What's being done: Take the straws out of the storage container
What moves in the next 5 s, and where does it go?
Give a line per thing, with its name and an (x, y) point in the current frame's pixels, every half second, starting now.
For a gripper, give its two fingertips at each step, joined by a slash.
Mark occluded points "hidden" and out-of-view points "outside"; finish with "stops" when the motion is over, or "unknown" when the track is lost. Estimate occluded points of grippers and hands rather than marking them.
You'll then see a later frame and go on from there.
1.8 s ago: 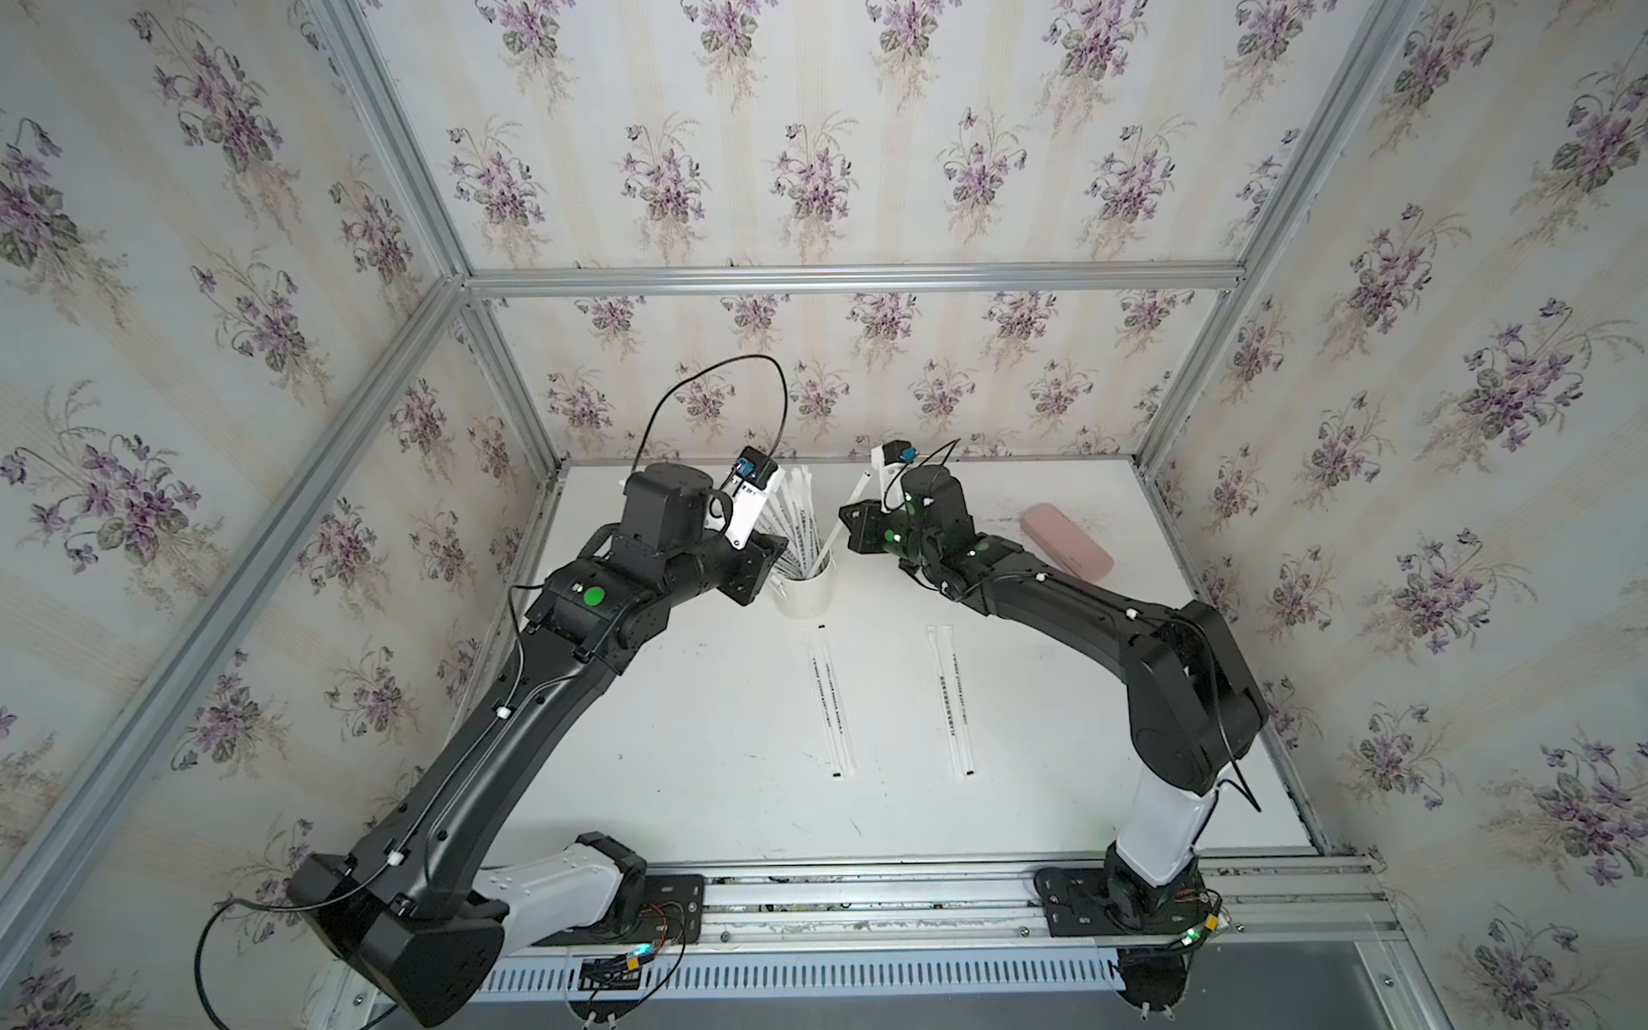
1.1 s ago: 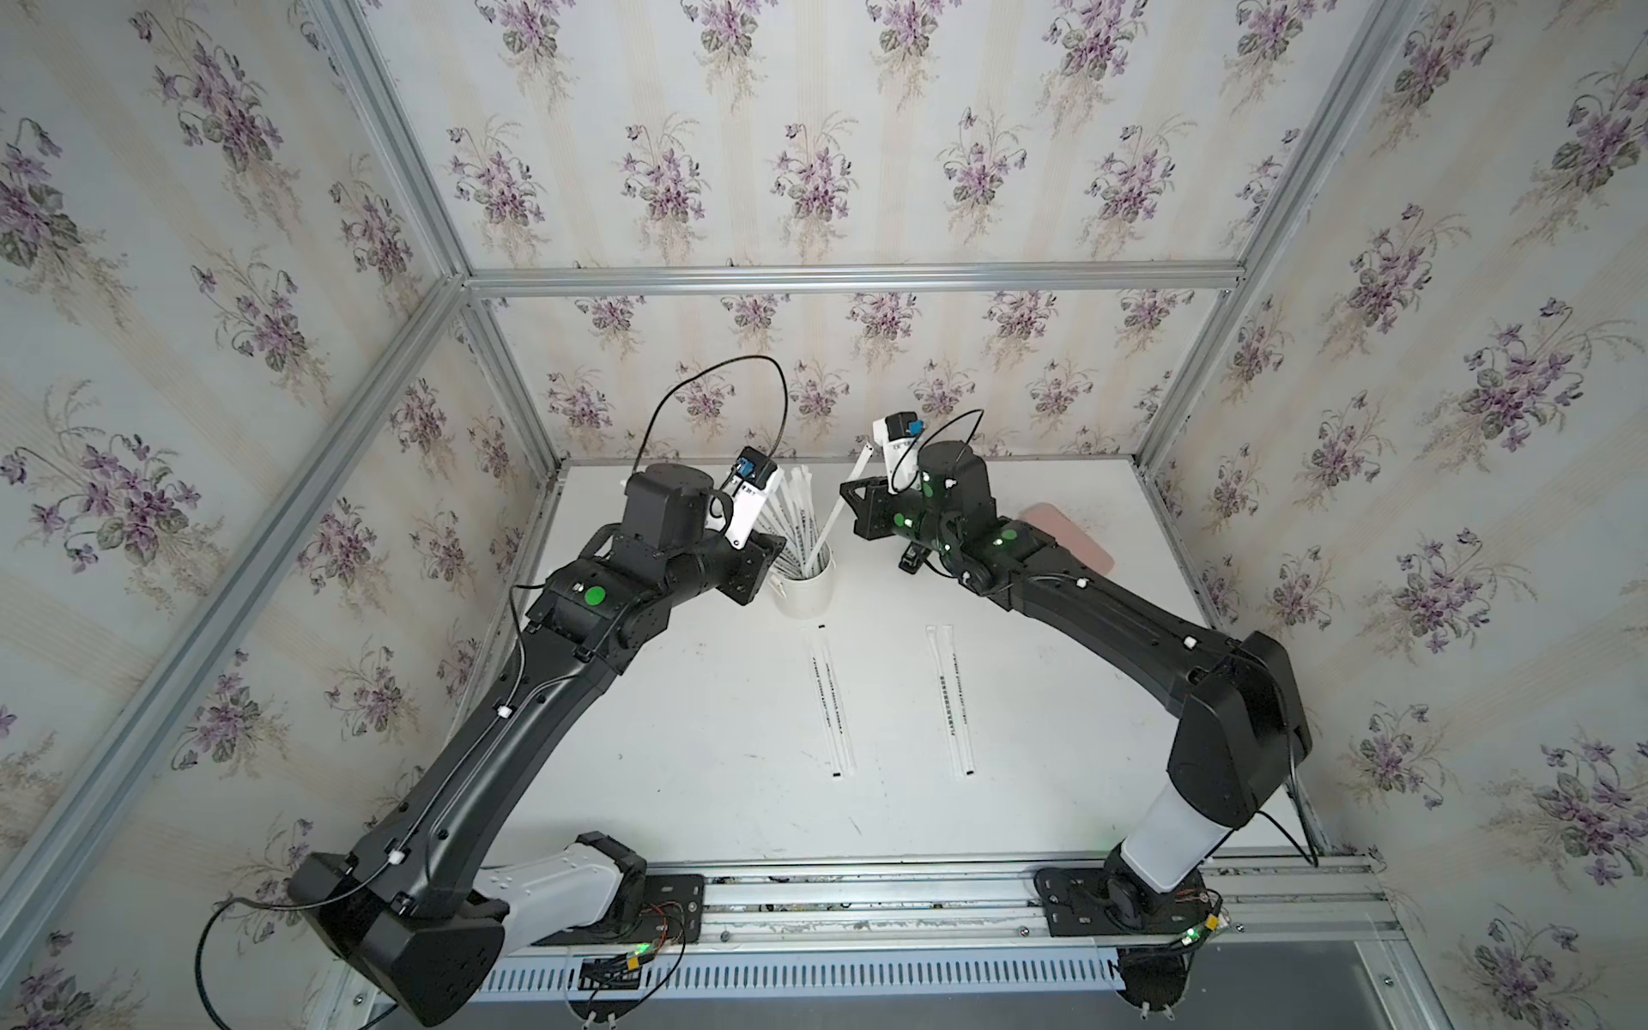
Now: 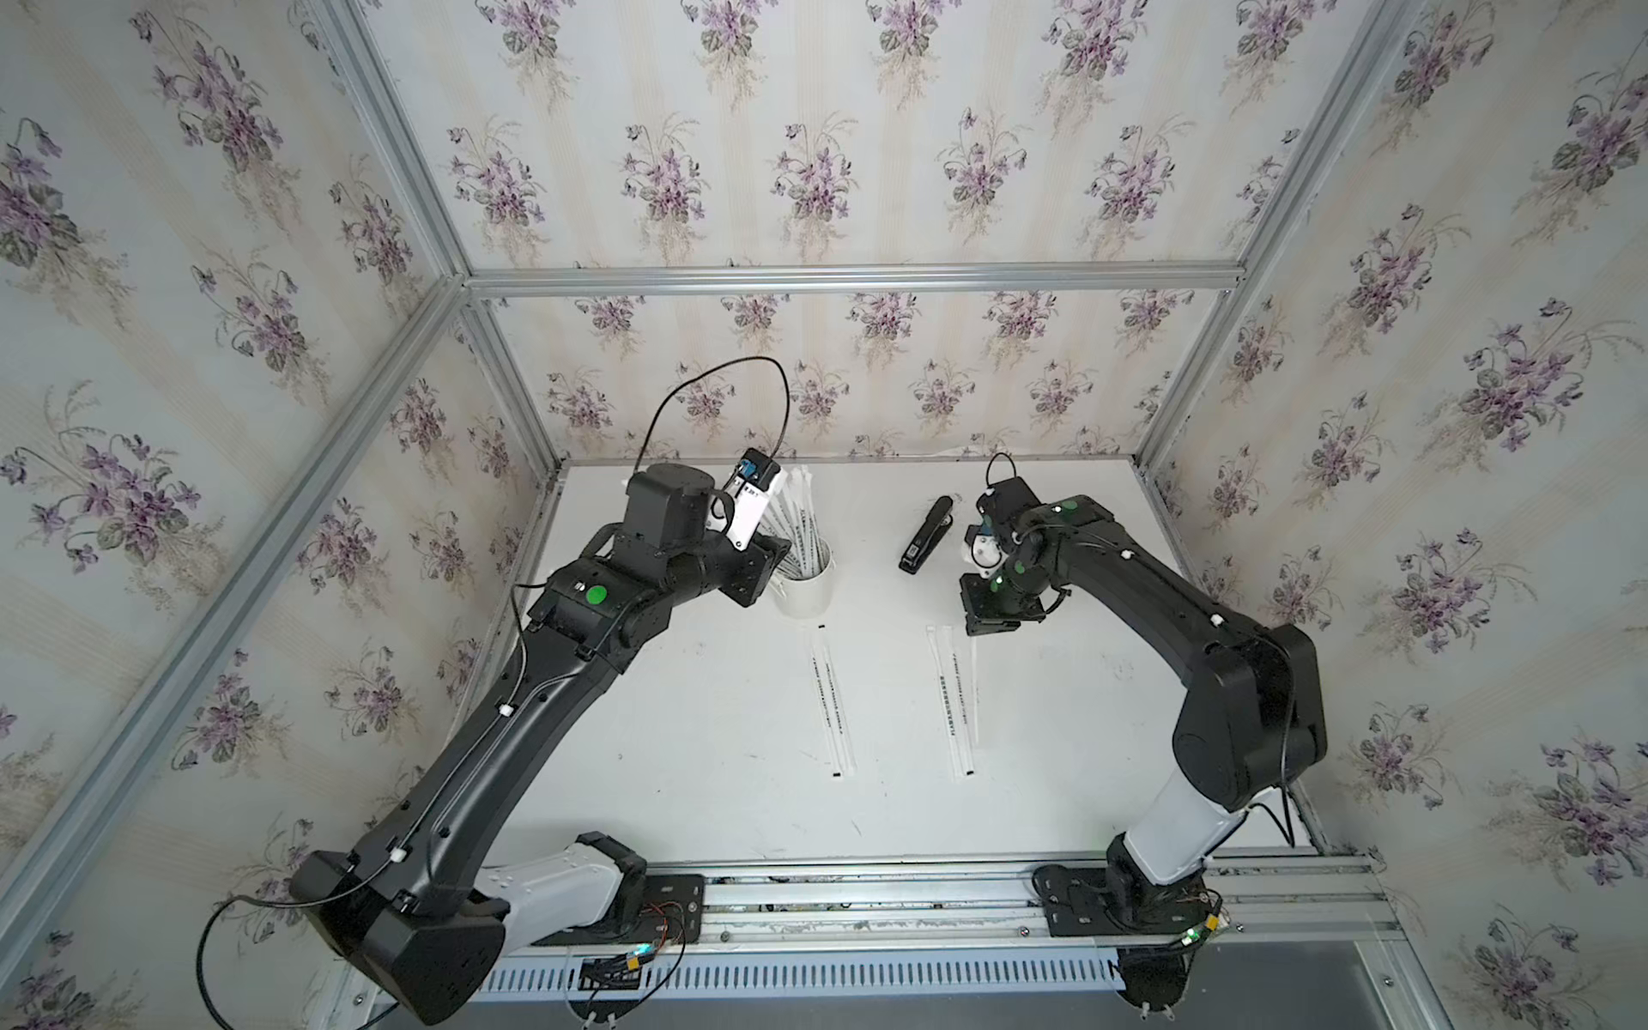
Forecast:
white paper-wrapped straw: (973, 669) (962, 682) (950, 695) stops
robot's left gripper: (760, 528)/(787, 545) (761, 529)/(789, 546) (763, 529)/(790, 547) (761, 529)/(788, 546) (758, 528)/(786, 545) (764, 539)/(790, 552) (790, 582)/(814, 590) (798, 541)/(821, 546) (803, 525)/(821, 529) stops
robot's right gripper: (971, 631)/(971, 631) (954, 646)/(955, 646) (948, 654)/(949, 654) (944, 656)/(951, 656) (937, 631)/(946, 630) (886, 584)/(892, 582) stops

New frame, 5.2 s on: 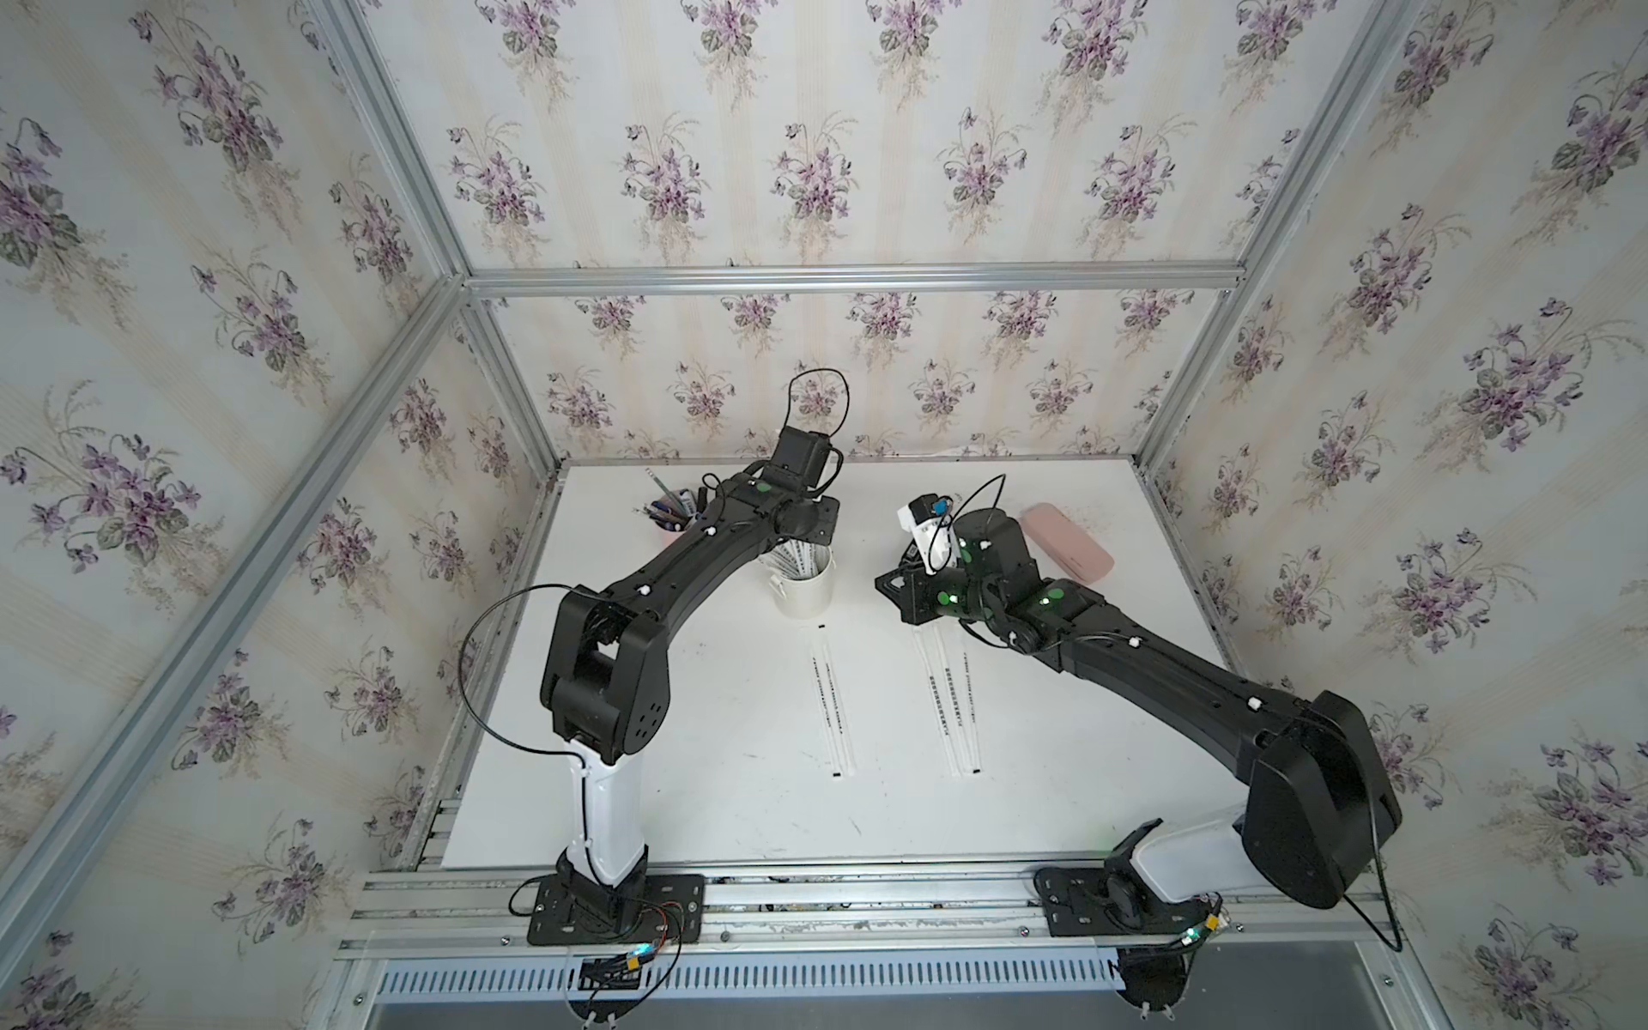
white paper-wrapped straw: (798, 536) (801, 528) (801, 501) (804, 532) (811, 591) (825, 677) (829, 692) stops
robot's left gripper: (812, 517)/(815, 518) (815, 504)/(815, 504) (811, 464)/(811, 464) (807, 471)/(807, 471) (806, 590)/(806, 590) (823, 643)/(823, 643) (824, 651)/(825, 651) (822, 654)/(828, 653) (820, 649)/(828, 648) (799, 559)/(813, 564) (720, 548)/(748, 559)
robot's right gripper: (877, 583)/(881, 582) (874, 583)/(878, 582) (861, 553)/(864, 552) (885, 519)/(888, 519) (909, 544)/(911, 543) (910, 576)/(912, 575) (898, 591)/(899, 591) (897, 596)/(899, 596) (895, 598)/(896, 597) (873, 581)/(879, 581) (820, 529)/(833, 526)

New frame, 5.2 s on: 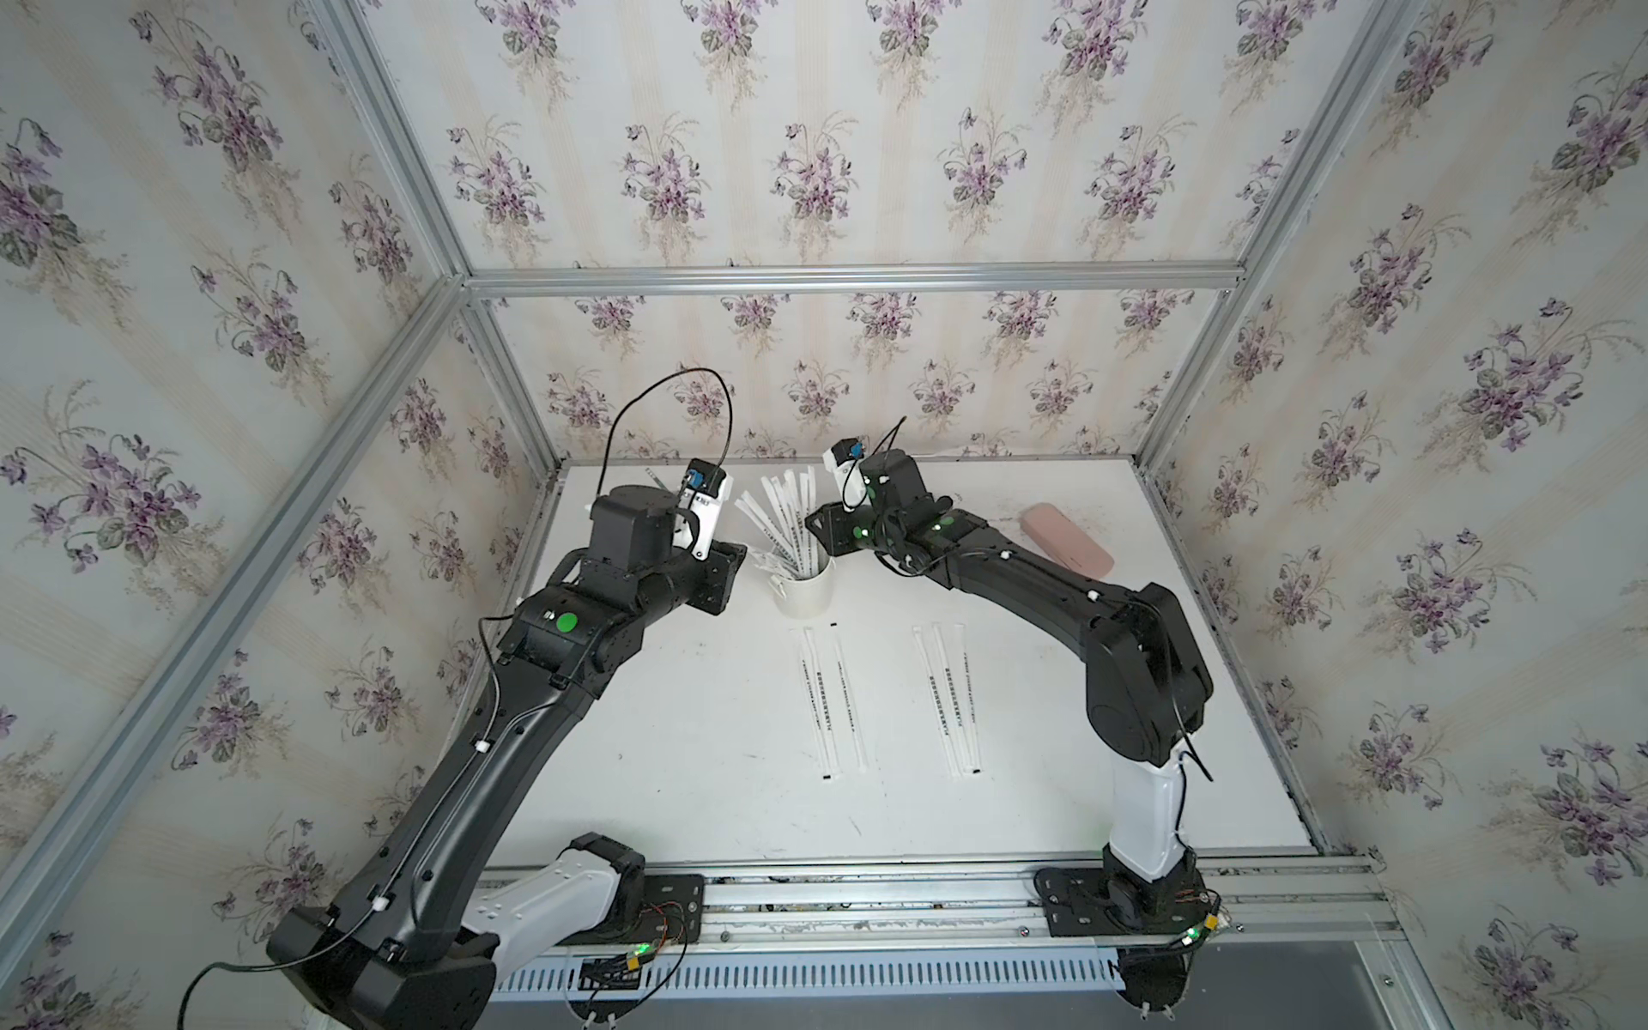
white paper-wrapped straw: (809, 533) (809, 533) (809, 533) (809, 533) (809, 533) (809, 533) (809, 533) (809, 533) (811, 528) (824, 494) (878, 484)
robot's right gripper: (807, 521)/(820, 518) (809, 519)/(822, 516) (801, 520)/(813, 516) (795, 516)/(806, 512) (798, 513)/(809, 509) (798, 517)/(806, 514) (803, 520)/(811, 517) (805, 511)/(814, 509) (815, 508)/(815, 508) (827, 466)/(827, 466) (884, 454)/(885, 454)

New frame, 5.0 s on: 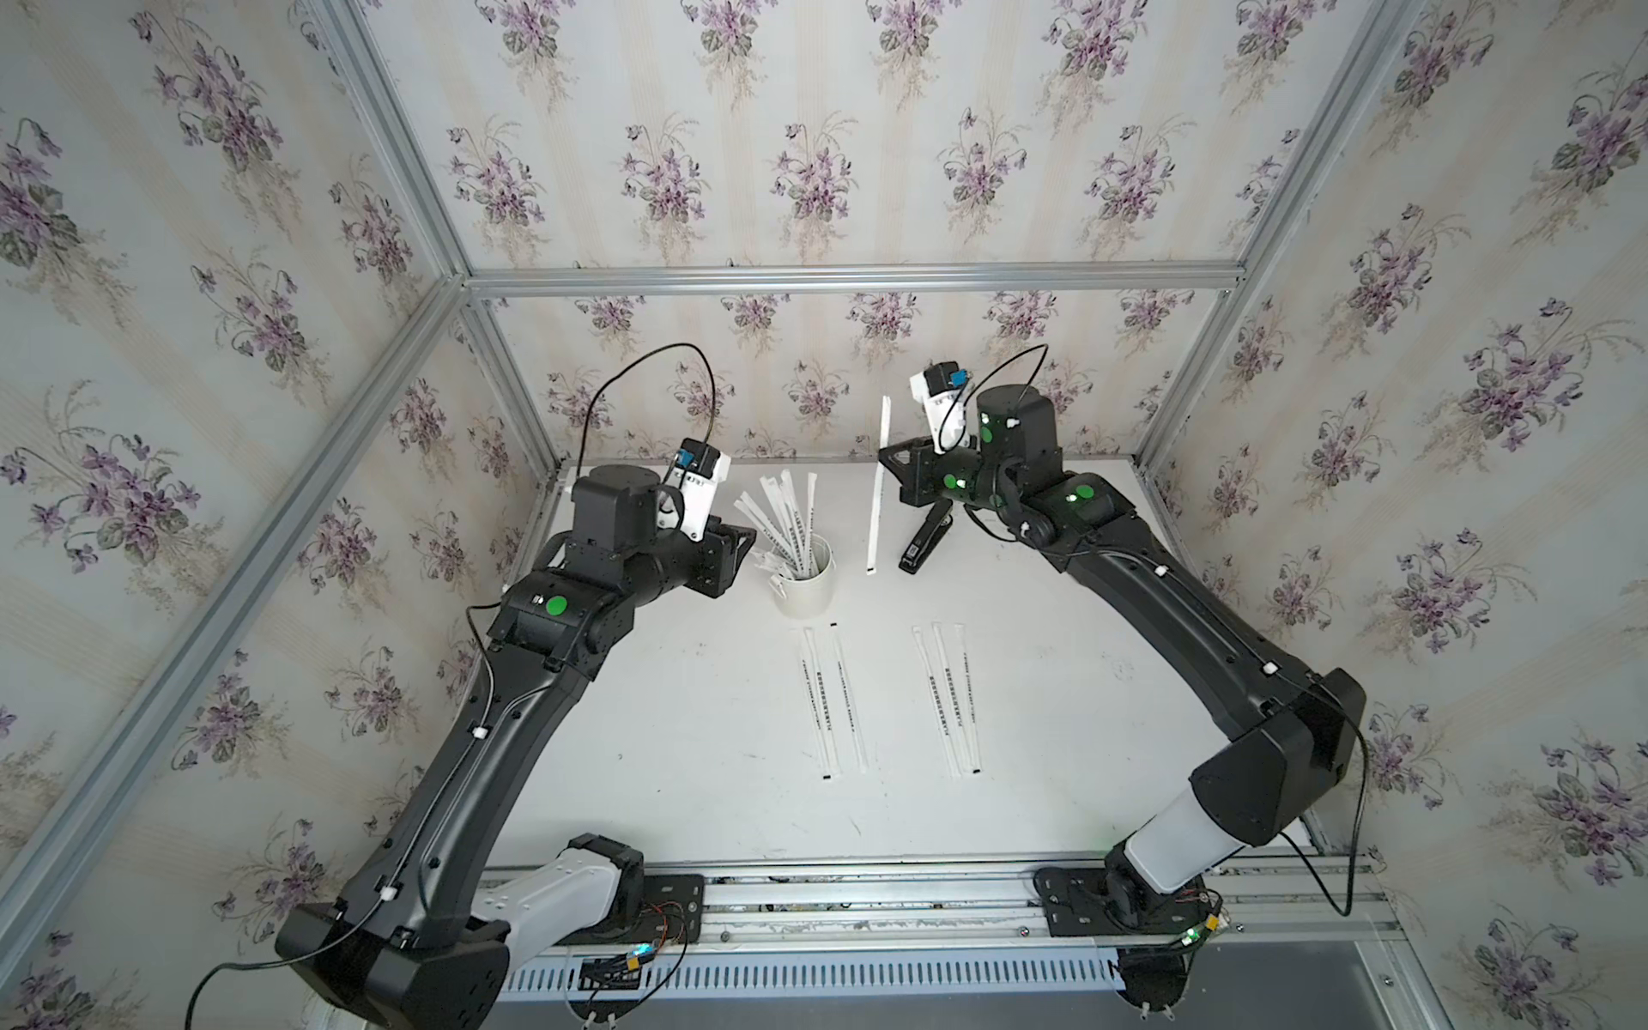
white paper-wrapped straw: (878, 484) (942, 639) (955, 684) stops
robot's left gripper: (724, 524)/(754, 535) (776, 544)/(801, 557) (777, 554)/(803, 567) (779, 556)/(803, 569) (782, 552)/(807, 565) (805, 522)/(831, 534) (816, 504)/(841, 514) (818, 511)/(840, 520) (813, 506)/(832, 514) stops
robot's right gripper: (884, 454)/(885, 454) (948, 618)/(948, 618) (945, 643)/(946, 643) (946, 647)/(952, 647) (946, 628)/(953, 628) (946, 583)/(953, 583) stops

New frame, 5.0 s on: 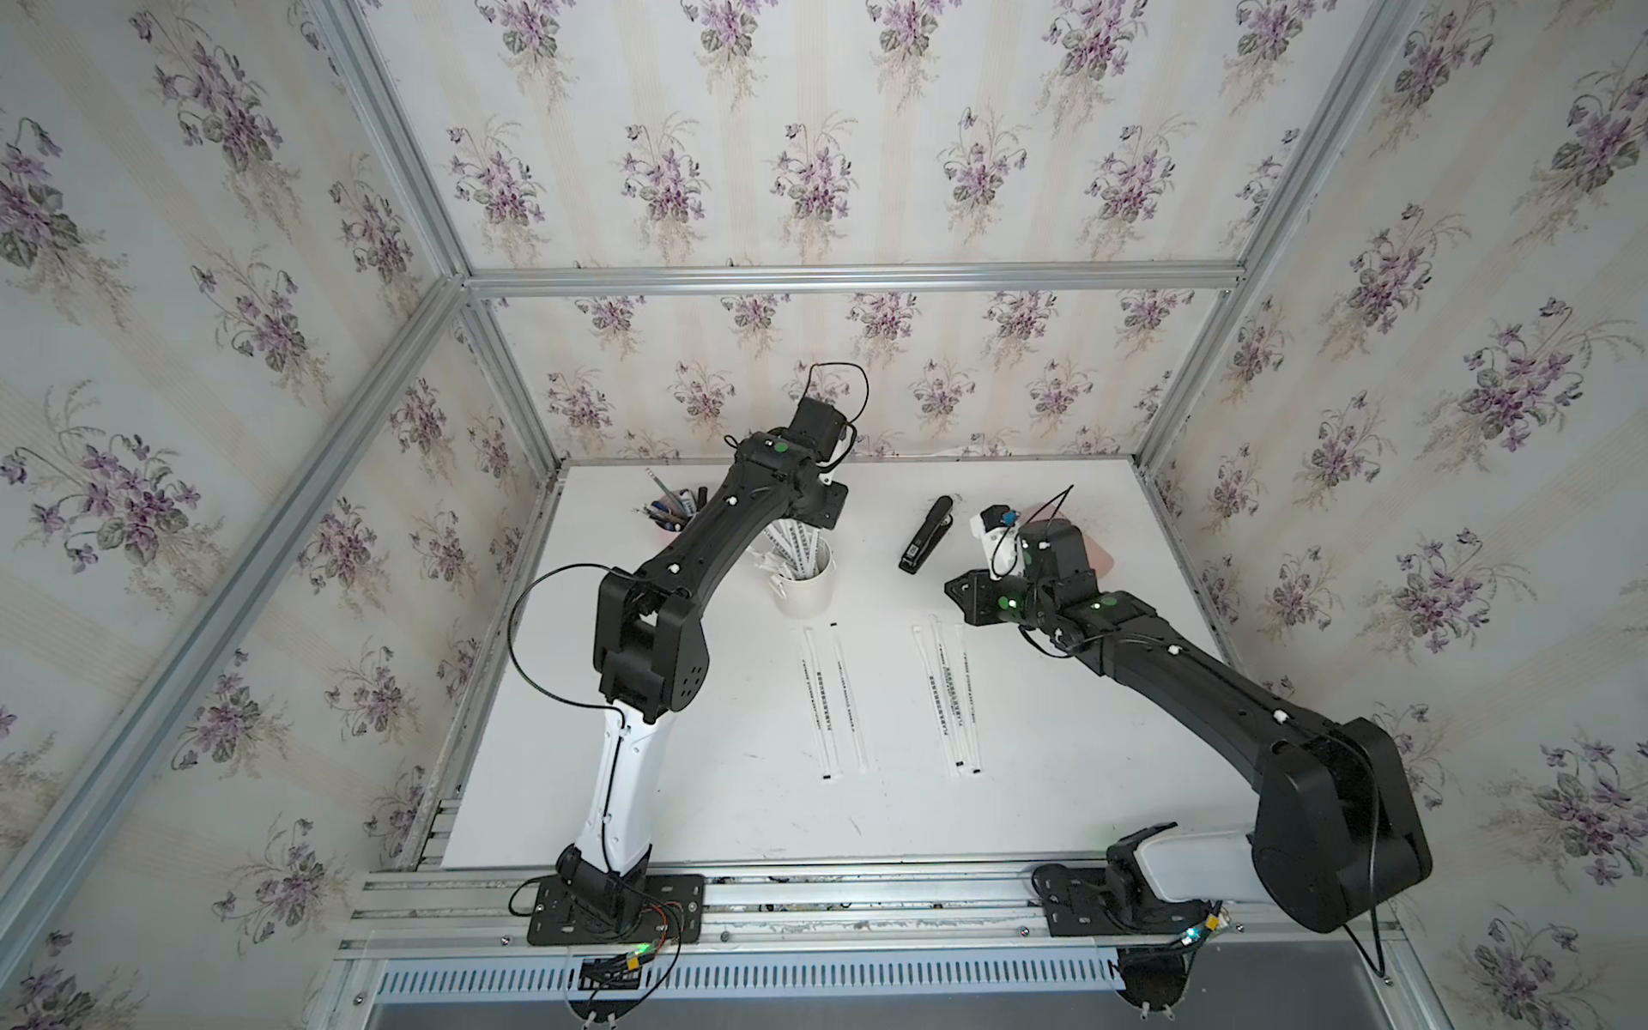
white paper-wrapped straw: (796, 536) (801, 534) (812, 520) (826, 498) (839, 476) (836, 594) (834, 669) (836, 673) (837, 682) stops
robot's left gripper: (814, 508)/(823, 511) (812, 510)/(824, 514) (819, 506)/(820, 506) (828, 466)/(828, 466) (840, 443)/(840, 443) (824, 615)/(824, 615) (834, 619)/(836, 619) (834, 624)/(838, 624) (830, 633)/(835, 633) (826, 638)/(836, 637) (835, 562)/(849, 562)

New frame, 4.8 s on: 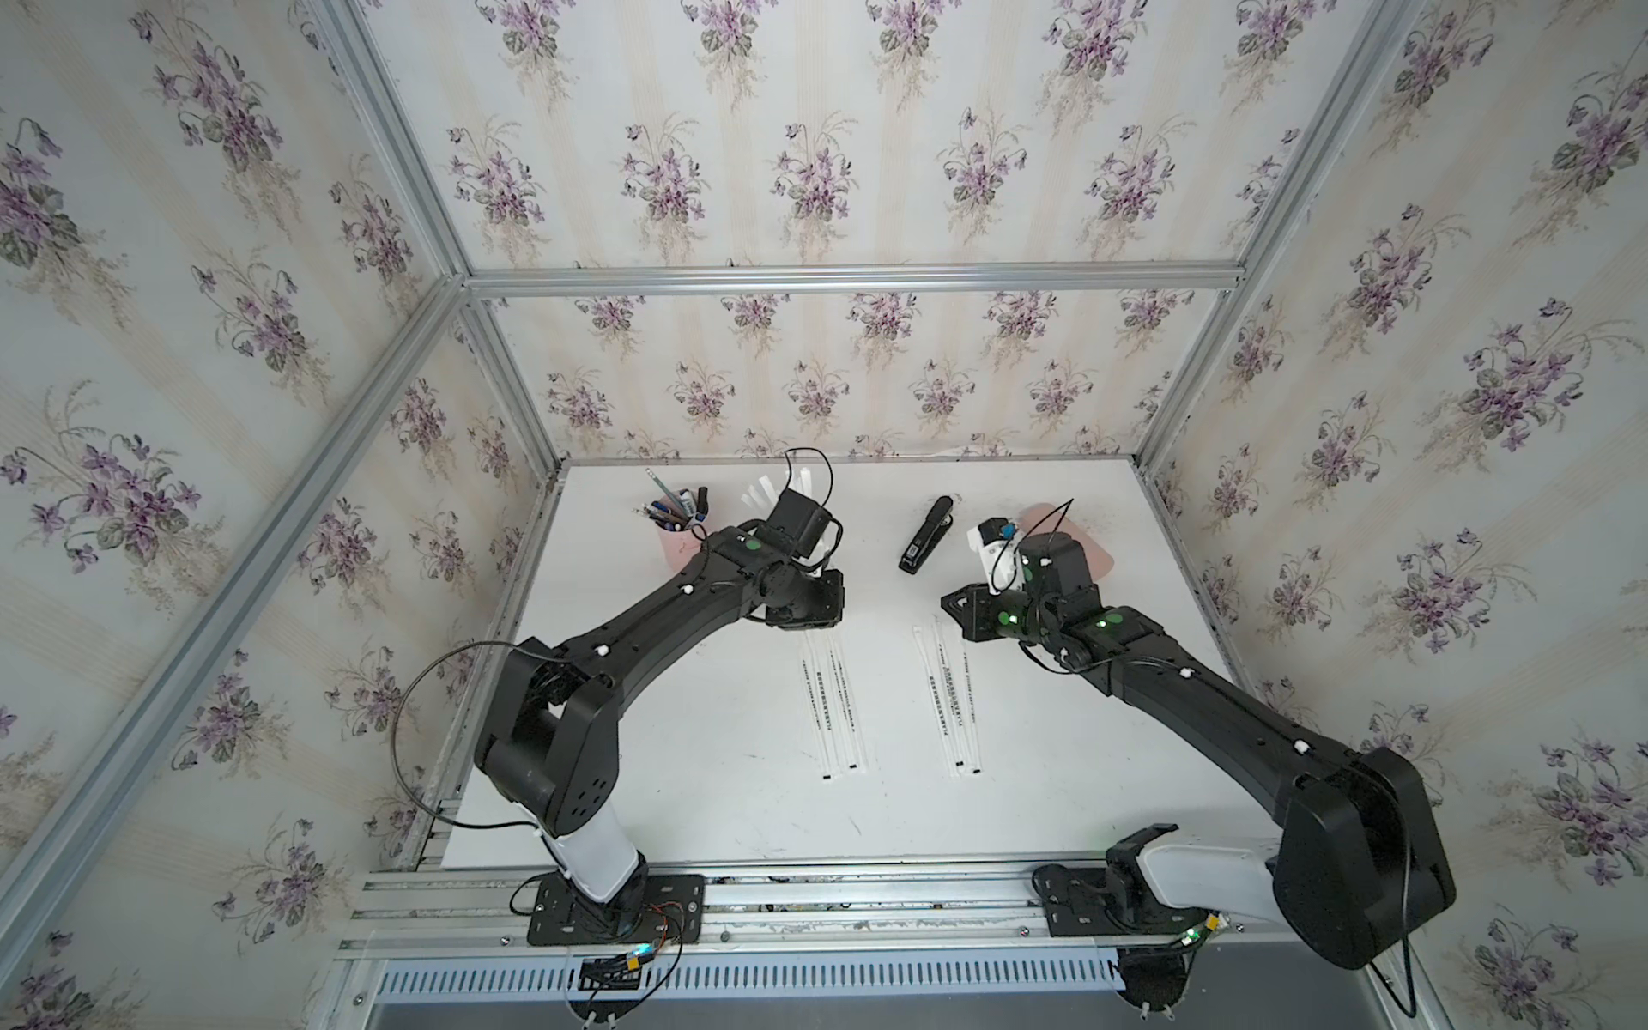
white paper-wrapped straw: (801, 536) (801, 536) (801, 536) (804, 534) (809, 524) (814, 503) (824, 482) (872, 491) (960, 576) (982, 668) (986, 701)
robot's left gripper: (831, 617)/(841, 616) (778, 512)/(806, 522) (709, 526)/(738, 536) (710, 527)/(739, 536) (710, 527)/(738, 536) (710, 530)/(738, 538) (709, 530)/(737, 539) (714, 532)/(742, 541) (736, 536)/(762, 545) (747, 540)/(772, 549) (756, 544)/(779, 553)
robot's right gripper: (942, 602)/(947, 602) (853, 554)/(859, 552) (806, 517)/(816, 515) (805, 520)/(813, 518) (813, 516)/(816, 515) (814, 484)/(816, 484) (824, 460)/(825, 460) (863, 468)/(864, 468) (964, 551)/(965, 551) (981, 636)/(982, 636) (981, 665)/(982, 665)

